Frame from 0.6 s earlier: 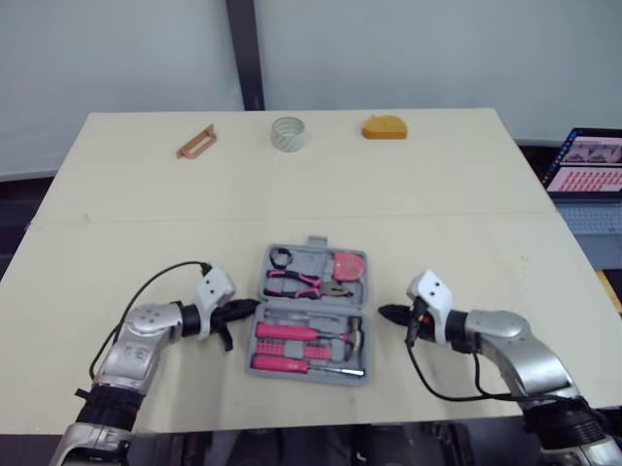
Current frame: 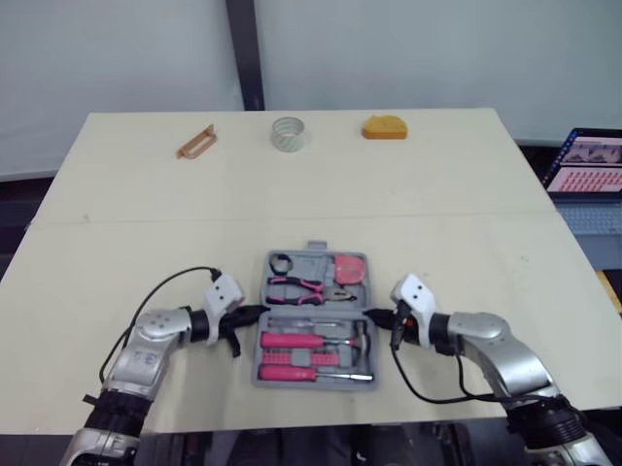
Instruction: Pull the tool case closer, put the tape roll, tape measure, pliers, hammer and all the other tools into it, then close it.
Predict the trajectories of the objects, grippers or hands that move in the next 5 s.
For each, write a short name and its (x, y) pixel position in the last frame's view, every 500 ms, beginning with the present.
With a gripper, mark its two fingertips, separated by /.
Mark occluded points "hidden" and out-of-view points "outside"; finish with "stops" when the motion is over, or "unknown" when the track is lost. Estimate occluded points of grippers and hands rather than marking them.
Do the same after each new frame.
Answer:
gray plastic tool case: (315, 319) (314, 335) (313, 348) (314, 350) (313, 351) (312, 351) (310, 352) (306, 353) (303, 354) stops
left gripper: (270, 308)/(266, 312) (266, 324)/(263, 328) (263, 337)/(259, 341) (263, 341)/(259, 344) (258, 348)/(254, 351) (249, 358)/(246, 361) (251, 378)/(248, 381) (263, 387)/(259, 391) (270, 392)/(266, 396) stops
right gripper: (363, 312)/(367, 316) (361, 325)/(366, 329) (361, 336)/(365, 340) (361, 338)/(365, 342) (363, 330)/(371, 330) (368, 316)/(381, 310) (361, 301)/(371, 299) (344, 294)/(353, 294) (334, 291)/(342, 293) (334, 291)/(342, 293) (339, 288)/(347, 286)

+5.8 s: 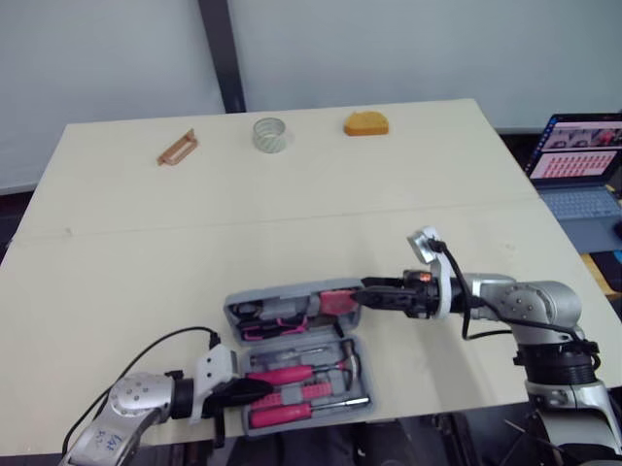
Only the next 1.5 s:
gray plastic tool case: (302, 353) (301, 365) (299, 376) (298, 382)
left gripper: (274, 387)/(270, 391) (224, 347)/(233, 360) (173, 307)/(196, 329) (143, 283)/(174, 311)
right gripper: (351, 296)/(361, 282) (379, 304)/(388, 285) (406, 311)/(416, 289) (423, 316)/(432, 291)

